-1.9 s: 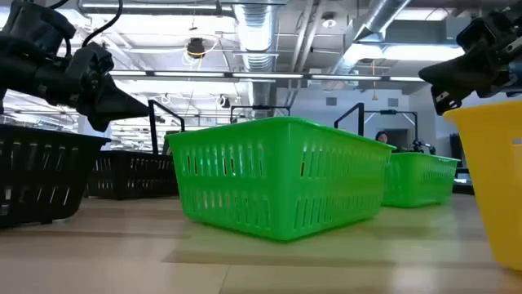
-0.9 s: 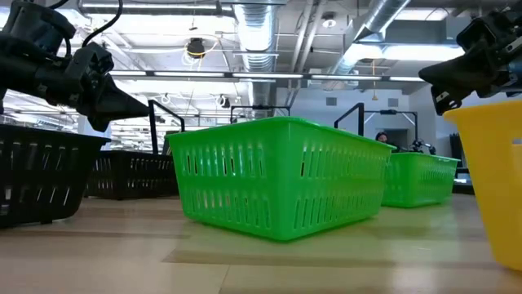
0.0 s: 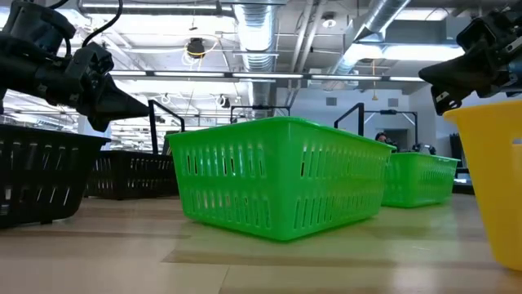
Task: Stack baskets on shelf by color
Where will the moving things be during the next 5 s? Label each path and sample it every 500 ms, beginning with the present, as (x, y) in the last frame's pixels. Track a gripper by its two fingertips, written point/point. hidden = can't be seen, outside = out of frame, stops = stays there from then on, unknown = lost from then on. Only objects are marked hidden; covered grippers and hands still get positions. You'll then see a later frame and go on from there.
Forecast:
robot's right gripper: (425, 74)/(422, 76) (423, 75)/(421, 77) (422, 76)/(419, 78) (422, 76)/(419, 78) (421, 76)/(419, 78) (420, 47)/(418, 50) (419, 19)/(417, 21) (422, 10)/(419, 15) (416, 17)/(413, 25) outside/(404, 5) (397, 38)/(399, 44)

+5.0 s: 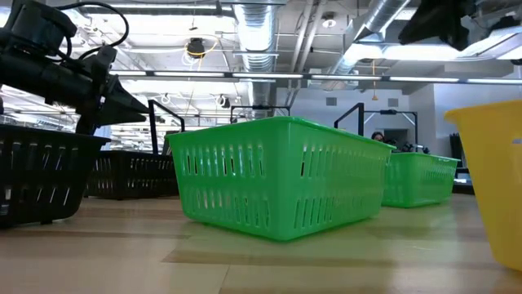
black plastic basket: (137, 175) (137, 175) (137, 175) (137, 175) (137, 175) (137, 175) (136, 170) (138, 168) (143, 176) (145, 176) (151, 166)
robot's left gripper: (146, 119)/(149, 113) (146, 120)/(148, 113) (146, 120)/(147, 113) (146, 120)/(147, 113) (144, 120)/(145, 114) (114, 90)/(114, 90) (98, 131)/(98, 131) (114, 143)/(122, 140) (123, 127)/(135, 123) (109, 153)/(123, 152) (113, 181)/(124, 181)
robot's right gripper: (397, 38)/(399, 44) (441, 87)/(448, 91) outside outside (412, 85)/(438, 103) outside/(293, 6) outside outside outside outside outside

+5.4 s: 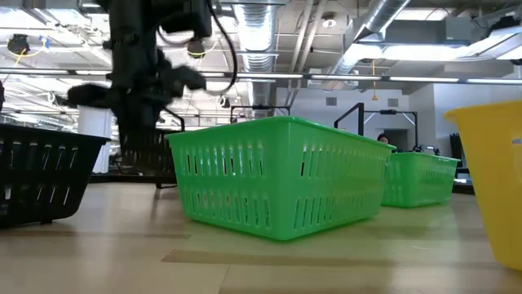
black plastic basket: (158, 153) (194, 94) (224, 69) (245, 99) (244, 114) (242, 127) (242, 127) hidden hidden hidden hidden
robot's left gripper: (142, 151)/(142, 151) (176, 73)/(176, 73) (203, 79)/(203, 79) (223, 109)/(223, 109) (220, 134)/(220, 134) (219, 134)/(219, 134) (218, 134)/(218, 134) (220, 149)/(220, 149) (215, 151)/(215, 151) (212, 152)/(214, 152) (216, 140)/(227, 137)

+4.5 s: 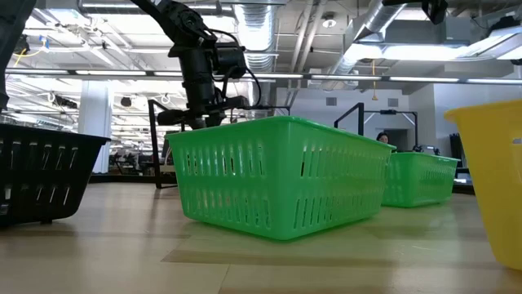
robot's left gripper: (212, 152)/(214, 152) (216, 140)/(227, 137) (203, 77)/(213, 76) (213, 15)/(223, 12) (228, 11)/(235, 8) (234, 73)/(240, 72) (232, 76)/(239, 75) (232, 78)/(242, 77) (235, 82)/(248, 80) (243, 90)/(256, 88) (242, 106)/(255, 105)
robot's right gripper: outside outside outside (381, 4)/(381, 4) (413, 5)/(413, 5) outside stops

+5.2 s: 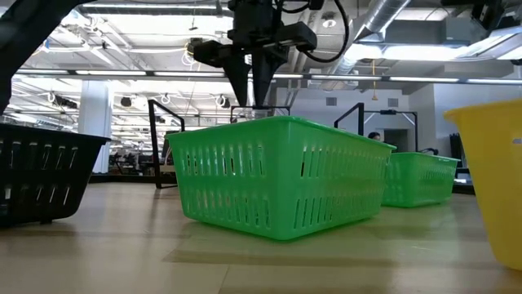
robot's left gripper: (243, 107)/(256, 106) (243, 107)/(256, 106) (249, 107)/(264, 106) (257, 108)/(277, 105) (264, 137)/(284, 137) (265, 145)/(285, 145) (265, 145)/(284, 145) (265, 145)/(285, 145) (268, 146)/(289, 144) (268, 146)/(288, 144) (273, 145)/(294, 144)
robot's right gripper: outside/(442, 0) outside/(442, 0) outside/(442, 0) outside outside outside outside (445, 5)/(445, 6) (452, 10)/(452, 11) stops

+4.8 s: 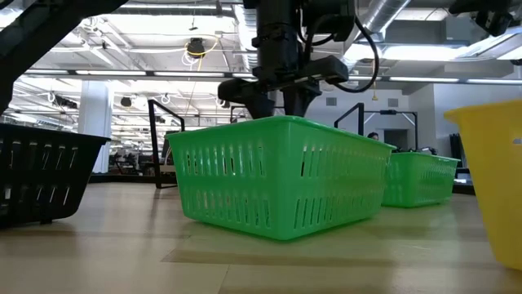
black plastic basket: hidden hidden hidden hidden hidden hidden hidden hidden (300, 91) (280, 98) (255, 105)
green plastic basket: (408, 180) (408, 180) (408, 180) (408, 180) (408, 180) (408, 180) (408, 180) (414, 180) (425, 180) stops
robot's left gripper: (269, 145)/(290, 144) (273, 147)/(294, 146) (278, 164)/(299, 163) (280, 164)/(300, 164) (272, 163)/(290, 163) (257, 138)/(273, 139) (240, 162)/(256, 166) (260, 170)/(261, 170) (275, 104)/(275, 104) (243, 60)/(243, 60) (224, 94)/(224, 94)
robot's right gripper: (451, 7)/(450, 8) (449, 3)/(448, 4) (448, 1)/(447, 2) (449, 1)/(448, 2) (449, 1)/(449, 2) (449, 1)/(449, 1) outside/(449, 0) outside outside outside outside

